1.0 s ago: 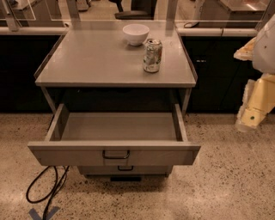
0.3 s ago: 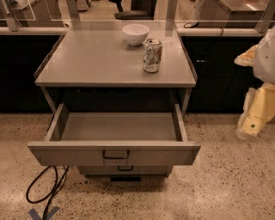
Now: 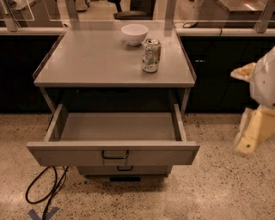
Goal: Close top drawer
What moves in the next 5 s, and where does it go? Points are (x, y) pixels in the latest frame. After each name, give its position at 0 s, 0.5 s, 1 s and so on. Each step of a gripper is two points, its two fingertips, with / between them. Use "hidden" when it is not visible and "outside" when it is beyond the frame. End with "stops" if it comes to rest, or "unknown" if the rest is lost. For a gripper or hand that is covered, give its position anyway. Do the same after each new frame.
gray drawer with black handle: (117, 136) (117, 136) (117, 136) (117, 136) (117, 136) (117, 133) (118, 126) (118, 123) (118, 121) (119, 116) (119, 112)
white gripper with yellow fingers: (231, 74)/(239, 155) (205, 115)/(211, 189) (169, 160)/(175, 218) (167, 165)/(171, 218) (165, 170)/(167, 218) (158, 161)/(156, 212) (152, 152)/(147, 195) (150, 144)/(144, 188) (148, 141)/(143, 180) (147, 133)/(140, 170) (146, 124)/(136, 160)

